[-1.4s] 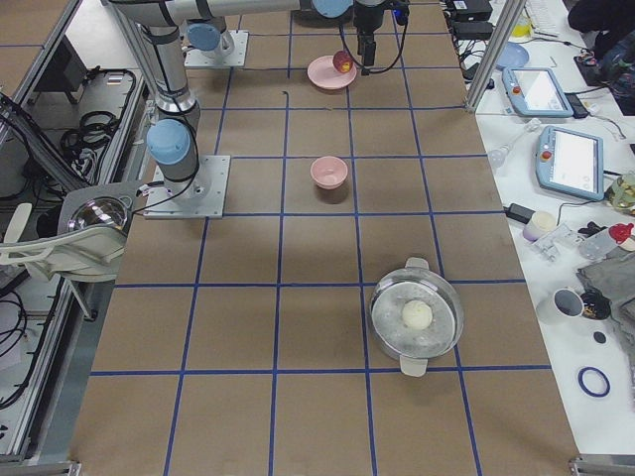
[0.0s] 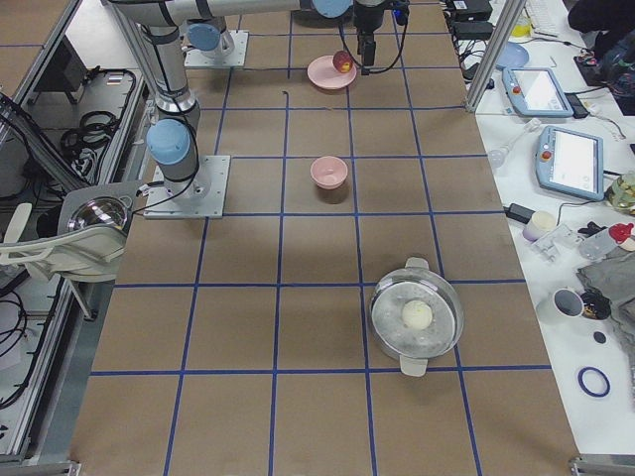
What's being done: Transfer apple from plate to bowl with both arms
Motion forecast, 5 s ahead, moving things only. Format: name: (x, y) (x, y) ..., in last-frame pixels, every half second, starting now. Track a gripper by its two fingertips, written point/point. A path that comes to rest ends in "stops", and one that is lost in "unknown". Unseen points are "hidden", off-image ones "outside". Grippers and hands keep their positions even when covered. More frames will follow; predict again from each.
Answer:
small pink bowl: (328, 173) (328, 173) (328, 173) (328, 173) (328, 173) (328, 173) (332, 173) (335, 147) (330, 127) (325, 123) (325, 123)
left gripper: outside outside outside outside outside (348, 53)/(339, 42) (348, 62)/(340, 53) (347, 65)/(340, 57) (349, 59)/(343, 52) (347, 62)/(342, 55) (340, 81)/(336, 73)
right gripper: (365, 75)/(364, 67) (365, 75)/(364, 67) (364, 86)/(363, 78) (361, 124)/(360, 116) (358, 162)/(356, 154) (338, 193)/(338, 182) (337, 192)/(336, 186) (337, 164)/(336, 159) (331, 141)/(331, 137) (330, 123)/(330, 119) (339, 99)/(339, 95)

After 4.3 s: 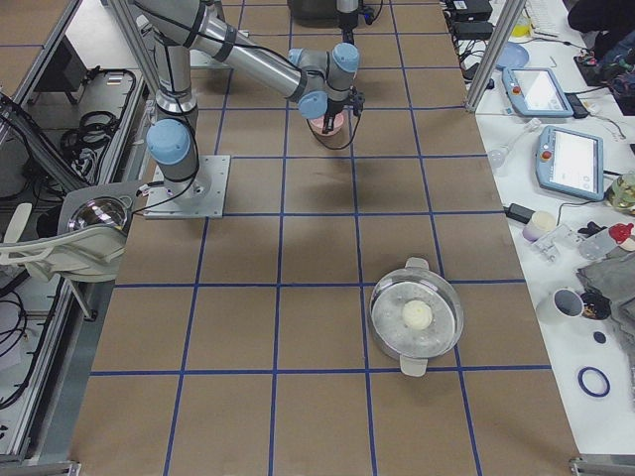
red apple: hidden hidden hidden (329, 101) (327, 111) (325, 121) stops
left gripper: (350, 54)/(345, 47) (343, 73)/(339, 65) (336, 92)/(332, 84) (332, 107)/(328, 98) (331, 115)/(326, 106) (330, 123)/(325, 115) (334, 105)/(329, 93) outside outside outside outside
right gripper: (326, 134)/(326, 130) (335, 110)/(335, 106) (344, 85)/(344, 81) (349, 72)/(349, 68) stops

